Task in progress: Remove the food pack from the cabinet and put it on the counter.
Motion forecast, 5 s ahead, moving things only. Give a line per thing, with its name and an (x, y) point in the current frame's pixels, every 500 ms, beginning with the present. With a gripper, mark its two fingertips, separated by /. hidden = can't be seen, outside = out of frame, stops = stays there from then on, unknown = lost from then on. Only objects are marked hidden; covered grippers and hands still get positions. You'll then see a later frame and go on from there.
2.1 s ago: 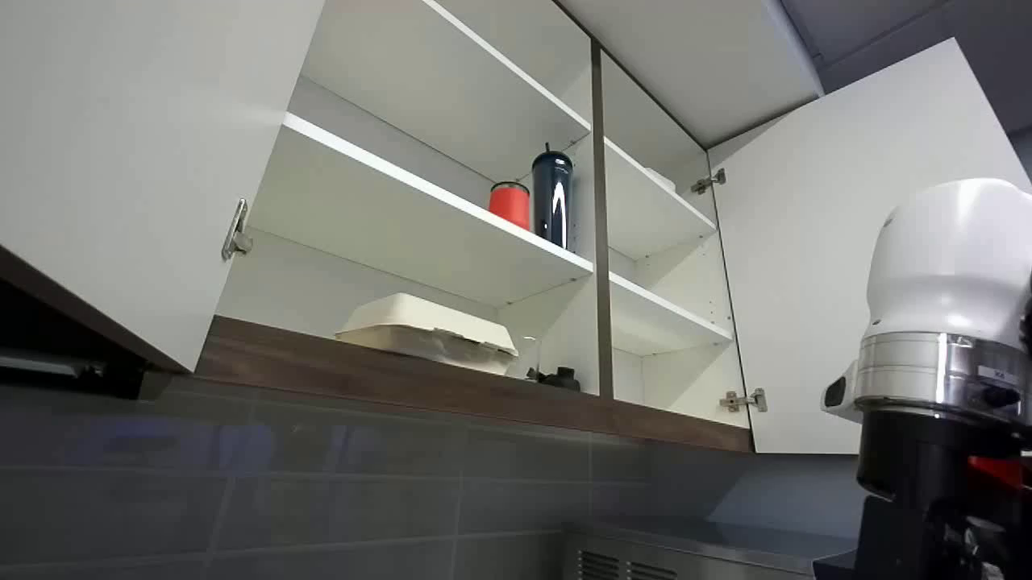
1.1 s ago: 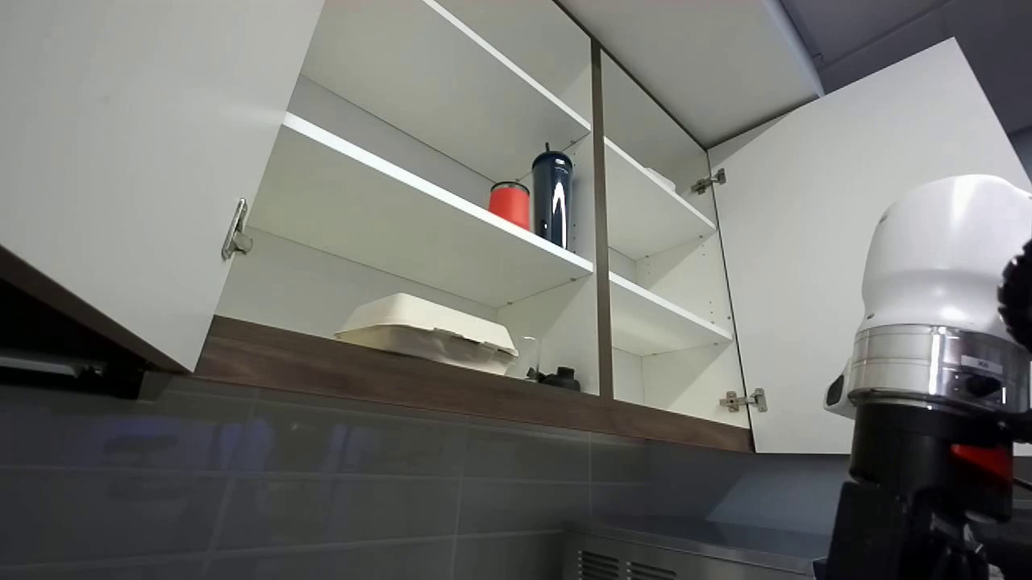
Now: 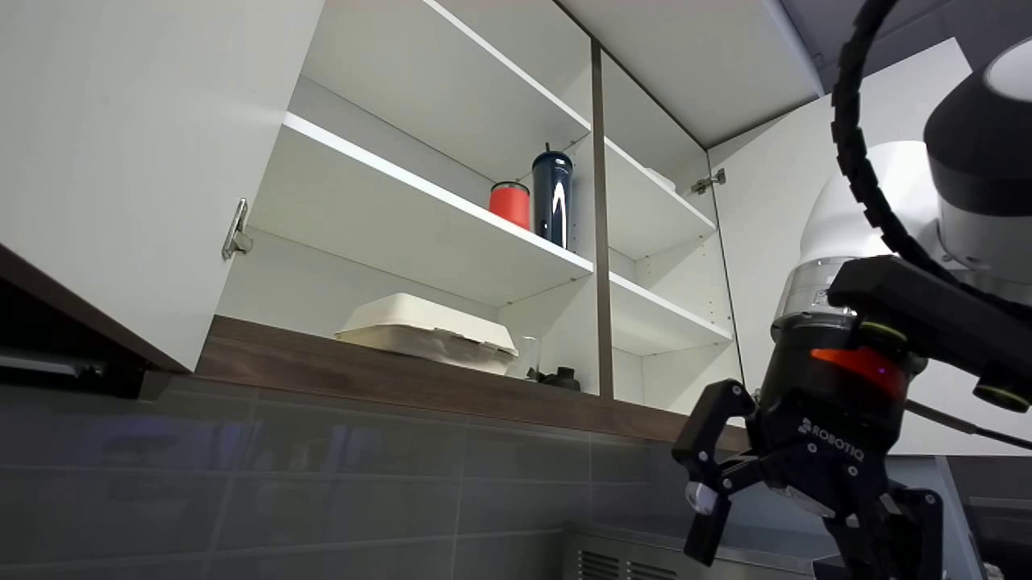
gripper: outside/(700, 570) (696, 545)/(591, 451) (524, 385)/(491, 314) (480, 351)/(459, 287) (485, 339)/(467, 278) (505, 337)/(481, 279) (517, 349)/(487, 296) (511, 359)/(479, 308) (505, 364)/(472, 315) (497, 359)/(473, 324) (492, 355)/(476, 333)

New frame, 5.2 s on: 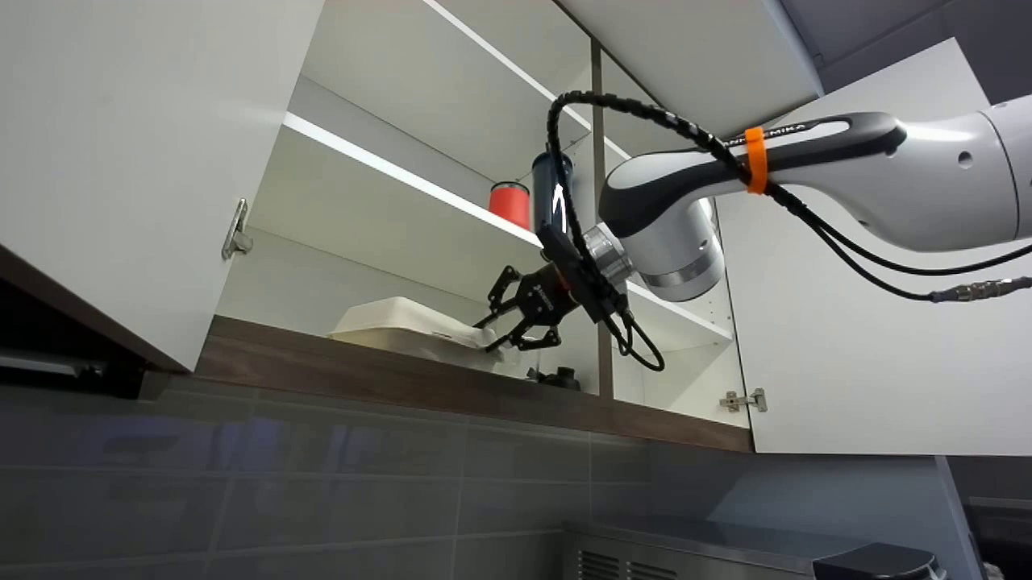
white clamshell food pack: (418, 337) (421, 319) (425, 302) (438, 293) (490, 317) (576, 412) (627, 483) (661, 544) (688, 572) hidden hidden
gripper: (486, 351)/(475, 333) (478, 333)/(472, 319) (480, 312)/(476, 297) (504, 309)/(499, 294) (571, 332)/(563, 314) (649, 406)/(637, 385) (718, 526)/(699, 501) (719, 532)/(700, 507) (725, 549)/(705, 524) outside outside

